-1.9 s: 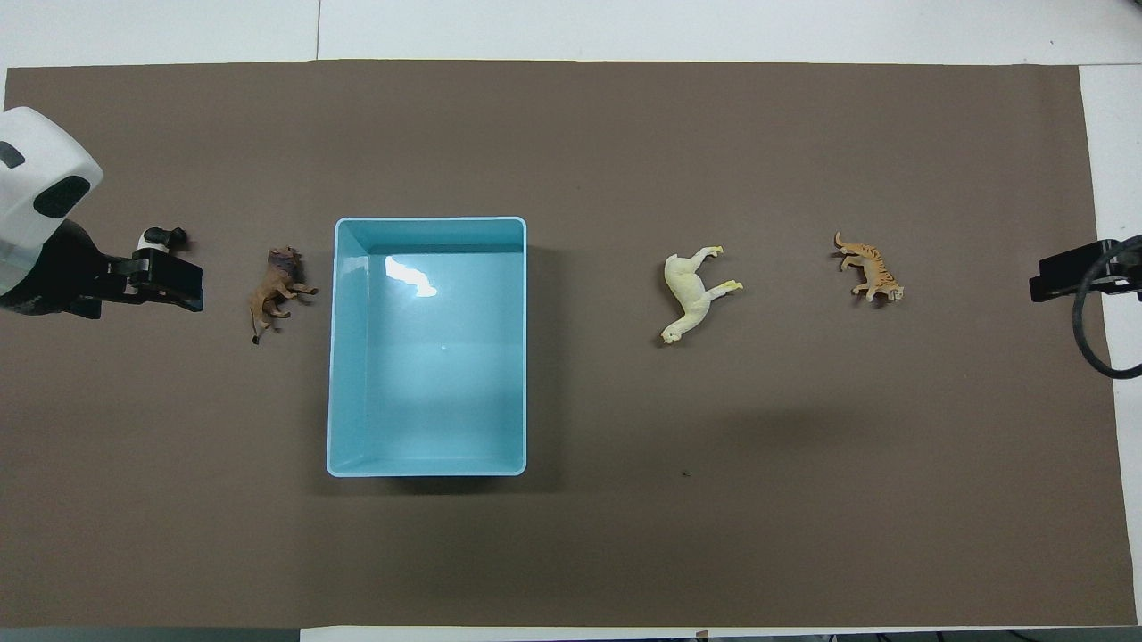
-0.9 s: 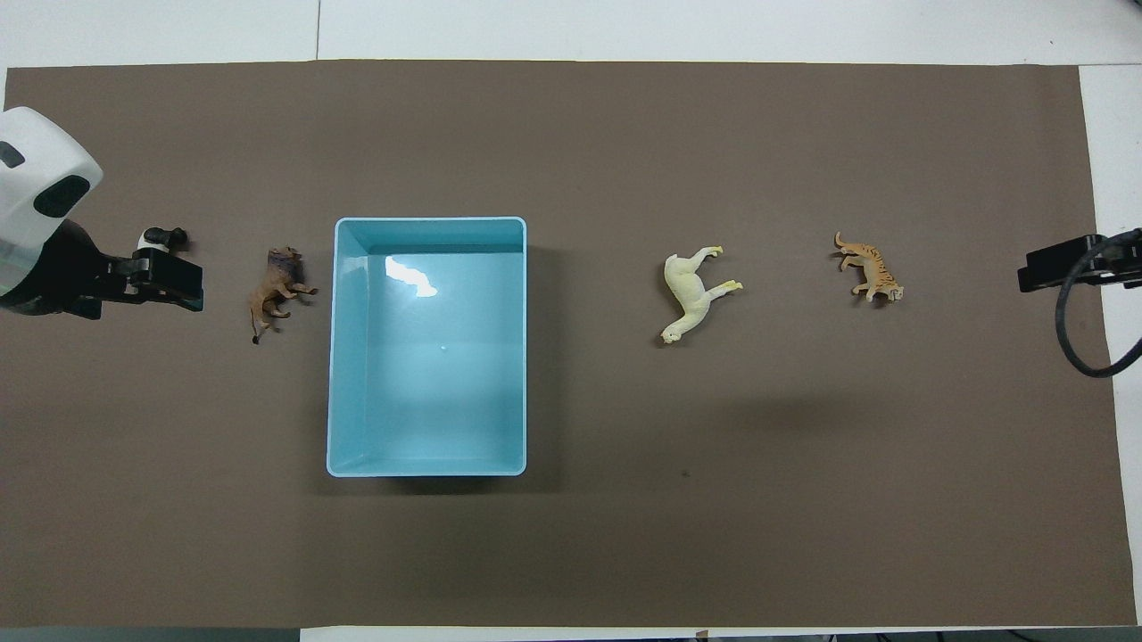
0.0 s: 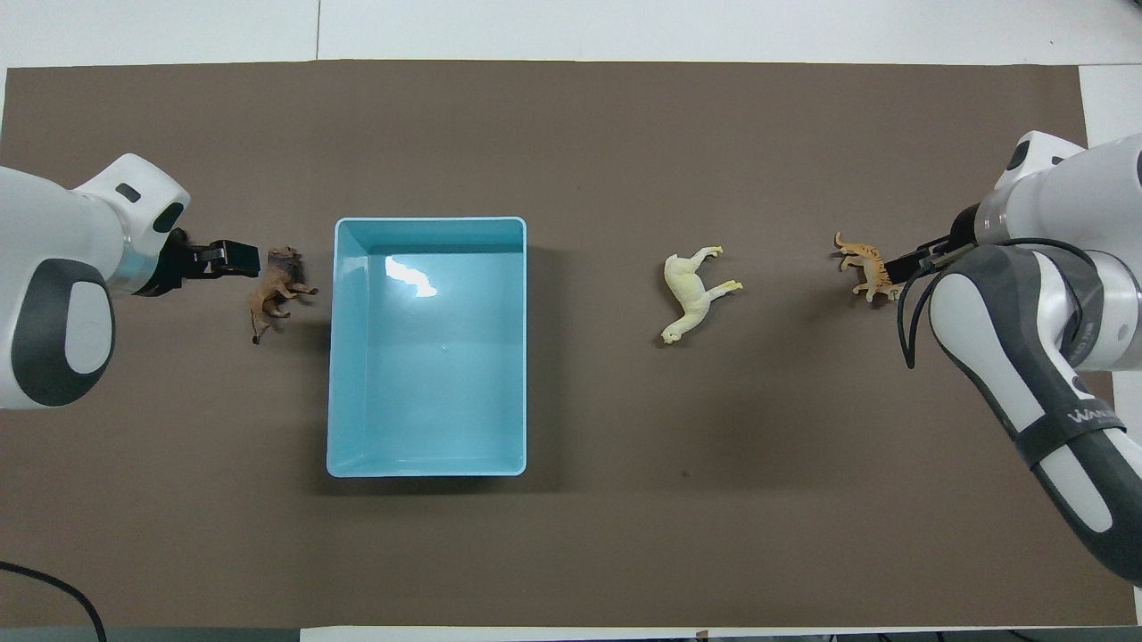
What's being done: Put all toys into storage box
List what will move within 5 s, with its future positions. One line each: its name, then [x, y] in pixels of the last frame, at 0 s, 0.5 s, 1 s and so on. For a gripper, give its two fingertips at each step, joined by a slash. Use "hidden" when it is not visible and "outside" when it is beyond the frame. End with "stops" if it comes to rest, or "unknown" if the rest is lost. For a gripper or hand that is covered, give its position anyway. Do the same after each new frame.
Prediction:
brown toy lion: [278, 291] [278, 291] [278, 291] [275, 289] [257, 280] [317, 279] [393, 319] [415, 356] [410, 362] [405, 365] [394, 369]
orange toy tiger: [869, 269] [869, 269] [869, 269] [869, 269] [870, 268] [866, 265] [850, 243] [704, 239] [515, 270] [422, 311] [475, 313]
robot's left gripper: [250, 266]/[179, 277] [287, 288]/[224, 291] [302, 289]/[241, 291] [302, 288]/[250, 290] [291, 281]/[241, 284] [284, 225]/[228, 248] [441, 313]/[387, 337] [381, 289]/[312, 326] [192, 264]/[110, 285] [152, 244]/[80, 253] [179, 252]/[113, 257]
robot's right gripper: [958, 242]/[894, 268] [922, 243]/[865, 272] [900, 242]/[847, 276] [901, 249]/[849, 281] [892, 263]/[854, 284] [881, 268]/[862, 277] [863, 251]/[843, 259] [765, 234]/[737, 238] [528, 274]/[499, 272] [443, 321]/[418, 319] [502, 309]/[429, 289]

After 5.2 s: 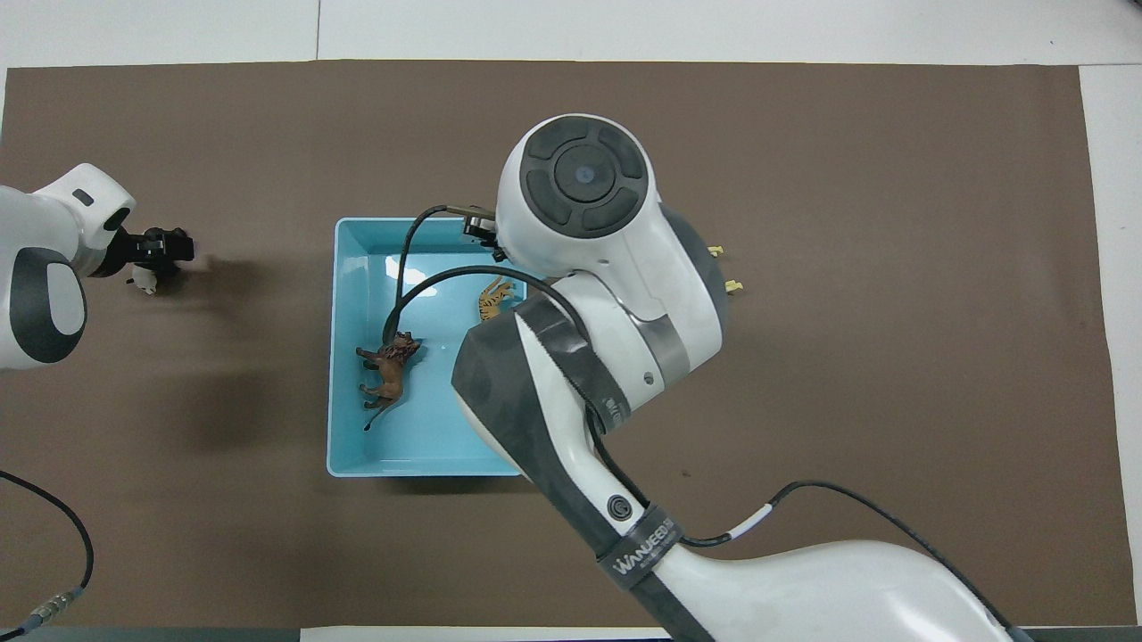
black and white toy panda: [155, 259] [148, 252] [136, 241] [295, 267] [425, 330] [459, 346] [459, 349] [461, 354] stops
cream toy horse: [692, 291] hidden [692, 291] [695, 294] [700, 296] [650, 290] [521, 288] [416, 294] [424, 286] stops
robot's left gripper: [182, 251]/[118, 256] [190, 255]/[132, 259] [154, 243]/[120, 248] [300, 258]/[266, 275] [418, 302]/[374, 331] [300, 272]/[228, 319] [251, 296]/[167, 326] [218, 311]/[132, 331] [219, 307]/[133, 318] [221, 296]/[134, 305] [213, 298]/[126, 301]
robot's right gripper: [572, 261]/[496, 241] [707, 224]/[638, 227] [726, 256]/[664, 266] [728, 264]/[667, 274] [713, 272]/[674, 279] [682, 270]/[652, 273] [477, 259]/[442, 249] [465, 302]/[399, 272] [653, 190]/[576, 164] [875, 150]/[802, 152] [993, 214]/[906, 216]

